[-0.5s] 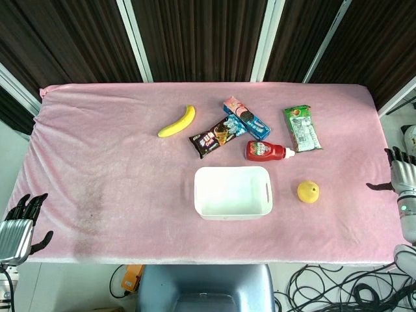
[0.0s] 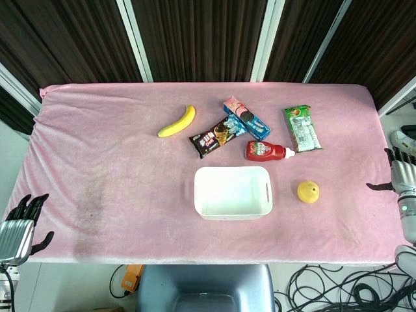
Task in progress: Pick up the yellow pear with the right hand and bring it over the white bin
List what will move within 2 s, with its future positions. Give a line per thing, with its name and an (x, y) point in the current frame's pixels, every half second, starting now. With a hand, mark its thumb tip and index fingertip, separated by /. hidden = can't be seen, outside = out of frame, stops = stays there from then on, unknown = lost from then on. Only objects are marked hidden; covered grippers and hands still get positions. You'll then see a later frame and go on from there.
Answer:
yellow pear: (308, 192) (308, 192) (308, 192) (304, 182) (273, 178)
right robot hand: (367, 184)/(385, 149) (336, 198)/(342, 161) (308, 206)/(307, 168) (297, 195)/(299, 165) (267, 190)/(269, 164)

